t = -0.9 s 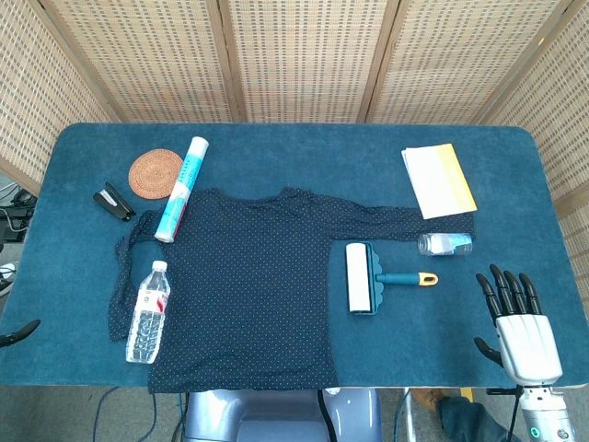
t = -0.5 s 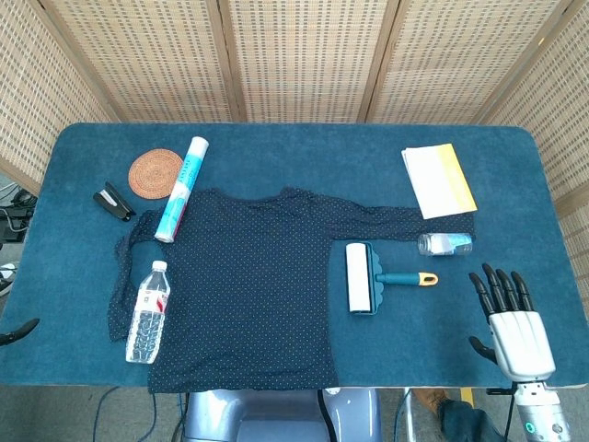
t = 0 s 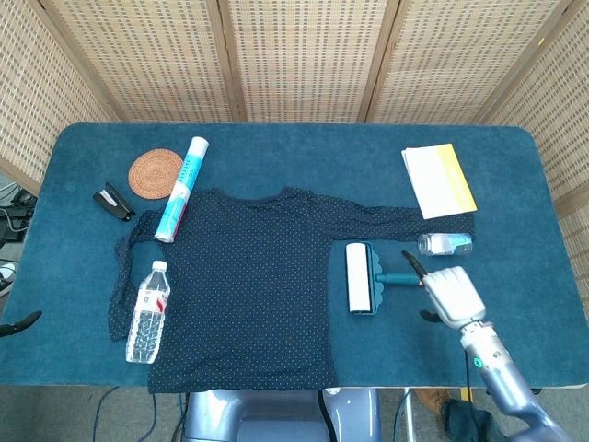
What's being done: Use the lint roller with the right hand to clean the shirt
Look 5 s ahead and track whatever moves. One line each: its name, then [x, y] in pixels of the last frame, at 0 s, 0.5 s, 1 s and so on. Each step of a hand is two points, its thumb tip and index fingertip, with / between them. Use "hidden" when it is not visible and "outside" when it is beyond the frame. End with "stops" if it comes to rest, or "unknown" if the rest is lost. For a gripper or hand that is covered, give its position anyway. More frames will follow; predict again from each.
teal lint roller with white roll: [379, 278] [379, 278] [379, 278] [378, 278] [372, 271] [355, 252] [342, 248] [318, 258] [285, 270] [292, 266] [313, 259]
left robot hand: [41, 312]/[0, 252] [43, 310]/[0, 248] [45, 310]/[3, 246] [46, 310]/[7, 243] [47, 310]/[12, 240] [49, 308]/[16, 237] [48, 305]/[13, 236] [47, 303]/[9, 236] [48, 303]/[11, 235] [49, 303]/[18, 232] [52, 303]/[24, 231]
right robot hand: [421, 312]/[403, 251] [409, 296]/[398, 257] [405, 286]/[398, 260] [405, 285]/[397, 262] [400, 277]/[393, 255] [381, 254]/[375, 235] [357, 247]/[353, 231] [329, 257]/[327, 242] [296, 269]/[294, 253] [303, 265]/[301, 250] [323, 258]/[320, 243]

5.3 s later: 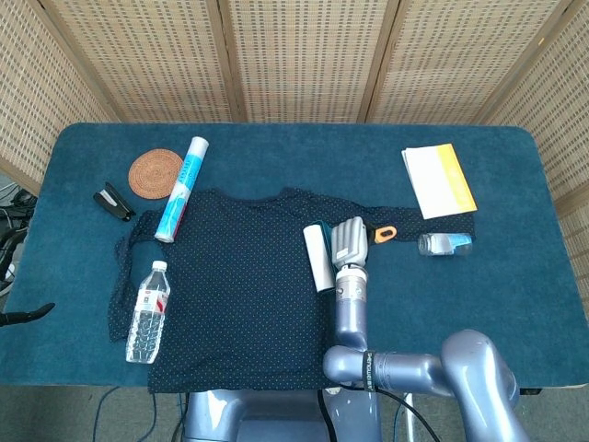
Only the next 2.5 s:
teal lint roller with white roll: [337, 251] [297, 265] [272, 274] [301, 264] [336, 251] [342, 251]
right robot hand: [347, 250]/[343, 236] [307, 265]/[305, 250] [283, 273]/[279, 258] [311, 263]/[308, 248] [348, 250]/[344, 235] [365, 252]/[361, 216]

